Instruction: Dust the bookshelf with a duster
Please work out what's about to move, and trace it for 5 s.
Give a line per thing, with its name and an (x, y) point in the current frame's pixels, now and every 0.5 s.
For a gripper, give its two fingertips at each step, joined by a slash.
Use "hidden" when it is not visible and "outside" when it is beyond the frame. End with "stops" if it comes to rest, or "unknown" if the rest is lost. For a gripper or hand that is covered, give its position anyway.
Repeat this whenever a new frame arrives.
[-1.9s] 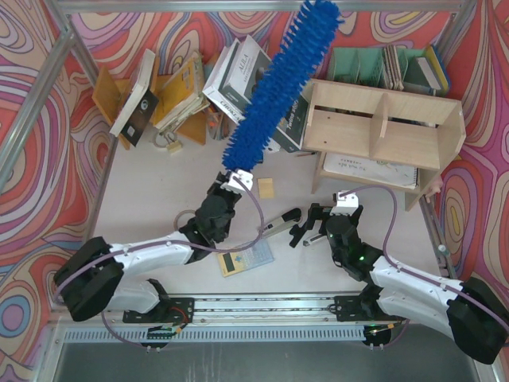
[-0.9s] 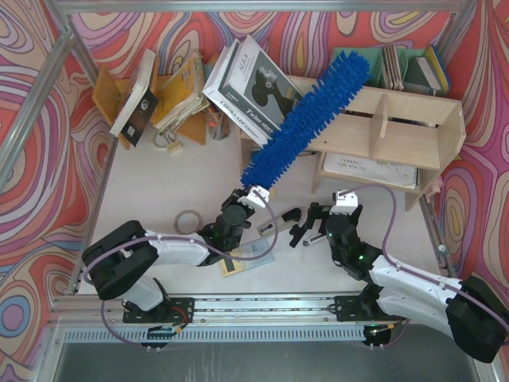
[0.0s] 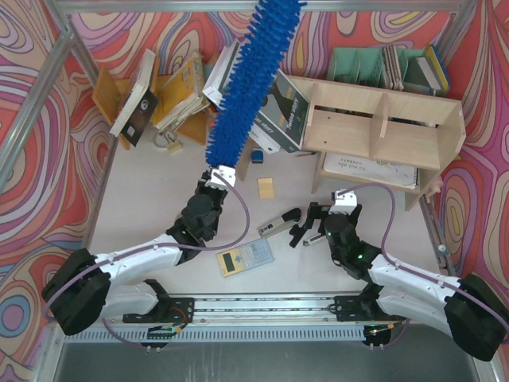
blue fluffy duster: (247, 98) (257, 105) (268, 112) (270, 111) (273, 111) (265, 104) (278, 117) (280, 120) (260, 102) (282, 107) (291, 105)
robot's left gripper: (209, 170)/(216, 172) (222, 185)/(229, 188) (223, 182)/(230, 185) (227, 187)/(234, 190) (227, 182)/(234, 185) (220, 178)/(227, 181) (222, 182)/(230, 185) (226, 185)/(233, 188) (219, 177)/(226, 179) (245, 196)/(251, 200) (259, 178)/(267, 180)
robot's right gripper: (309, 209)/(337, 209) (308, 185)/(337, 186) (322, 183)/(352, 184) (332, 179)/(364, 181) (346, 179)/(380, 180) (349, 183)/(383, 182) (347, 183)/(381, 182) (345, 182)/(379, 181) (345, 182)/(379, 181) (346, 181)/(380, 181) (349, 181)/(384, 181)

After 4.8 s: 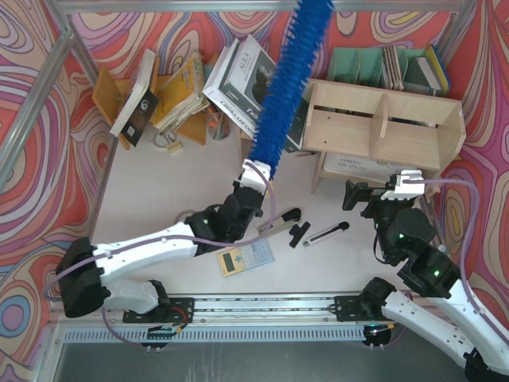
blue fluffy duster: (284, 98) (303, 117) (310, 119) (307, 107) (318, 114) (331, 116) (335, 111) (321, 105) (342, 121) (348, 123) (326, 107)
robot's left gripper: (253, 186)/(260, 189) (280, 200)/(288, 203) (281, 209)/(290, 211) (267, 200)/(275, 204) (277, 203)/(285, 207) (282, 200)/(290, 204) (286, 196)/(295, 200) (282, 192)/(291, 195) (300, 205)/(308, 209) (295, 207)/(303, 212) (274, 189)/(282, 193)
robot's right gripper: (349, 181)/(383, 181) (353, 180)/(388, 182) (357, 180)/(391, 183) (363, 181)/(397, 185) stops

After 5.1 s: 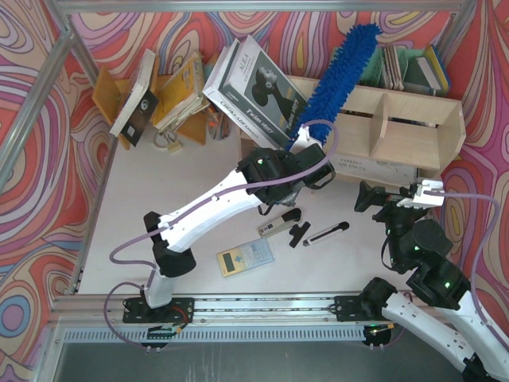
blue fluffy duster: (327, 107) (352, 126) (365, 138) (338, 114) (348, 124) (370, 133) (377, 132) (383, 131) (389, 130) (393, 145) (395, 152)
robot's left gripper: (276, 190)/(284, 194) (295, 200)/(303, 205) (294, 208)/(301, 214) (278, 189)/(286, 194) (289, 196)/(296, 201) (300, 200)/(307, 207) (301, 183)/(308, 189) (313, 176)/(318, 183) (313, 183)/(318, 190) (314, 192)/(318, 199) (307, 205)/(311, 213)
robot's right gripper: (364, 182)/(398, 186) (365, 182)/(399, 186) (366, 182)/(400, 186) (366, 182)/(400, 186) (367, 182)/(401, 187) (373, 183)/(406, 188) stops

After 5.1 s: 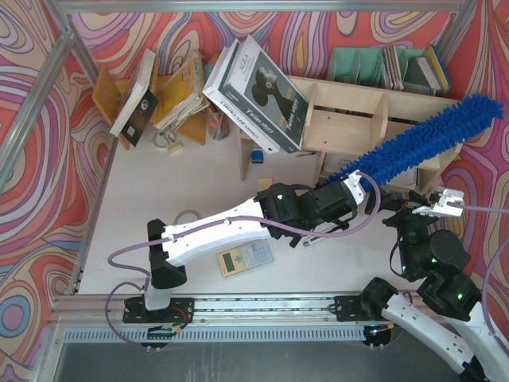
blue fluffy duster: (395, 154) (396, 151) (396, 149) (394, 145) (382, 131) (356, 127) (332, 162) (317, 184) (320, 167) (320, 185) (315, 184)
robot's left gripper: (305, 204)/(310, 212) (300, 178)/(306, 184) (302, 181)/(308, 188) (313, 196)/(318, 204) (302, 210)/(307, 217) (285, 213)/(293, 218) (269, 246)/(277, 251) (262, 256)/(269, 261) (262, 246)/(270, 250) (263, 257)/(270, 263) (261, 255)/(268, 260)

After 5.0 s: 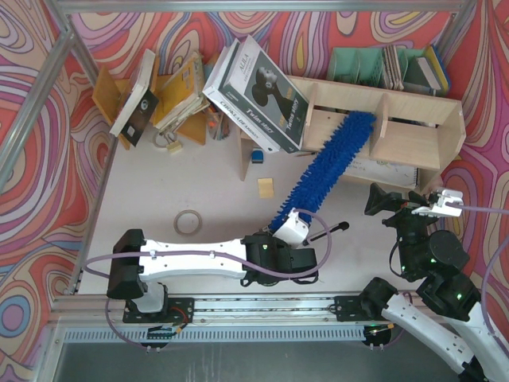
blue fluffy duster: (315, 184) (309, 176) (328, 179) (305, 178) (320, 178) (306, 176) (299, 170) (303, 155) (309, 165) (314, 173) (317, 177)
robot's left gripper: (261, 255)/(268, 260) (252, 257)/(260, 261) (276, 257)/(283, 262) (254, 254)/(262, 258) (267, 253)/(274, 258) (261, 253)/(268, 258) (245, 246)/(252, 250) (249, 234)/(257, 238) (258, 243)/(265, 248) (253, 243)/(261, 247) (259, 249)/(266, 253)

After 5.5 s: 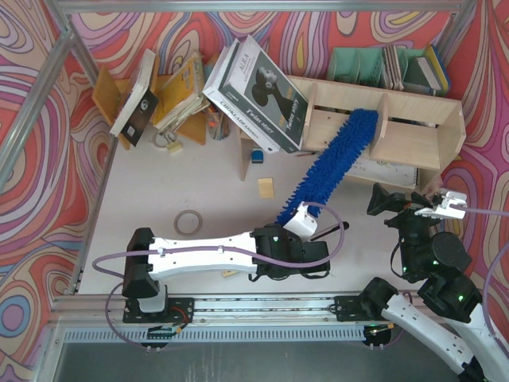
blue fluffy duster: (321, 181) (319, 176) (352, 159) (377, 171) (375, 185) (375, 184) (377, 180) (379, 177) (378, 176) (375, 175) (372, 175)
robot's left gripper: (265, 252)/(272, 257) (260, 254)/(268, 260) (281, 240)/(289, 246) (312, 240)/(319, 246) (305, 248)/(311, 254) (315, 235)/(321, 242) (311, 241)/(317, 248) (313, 240)/(319, 246) (311, 241)/(317, 248) (307, 245)/(313, 251) (297, 246)/(303, 253)
robot's right gripper: (377, 184)/(410, 190) (381, 175)/(413, 184) (386, 146)/(416, 158) (399, 133)/(428, 147) (392, 136)/(421, 150) (395, 138)/(424, 152) (395, 146)/(424, 161) stops

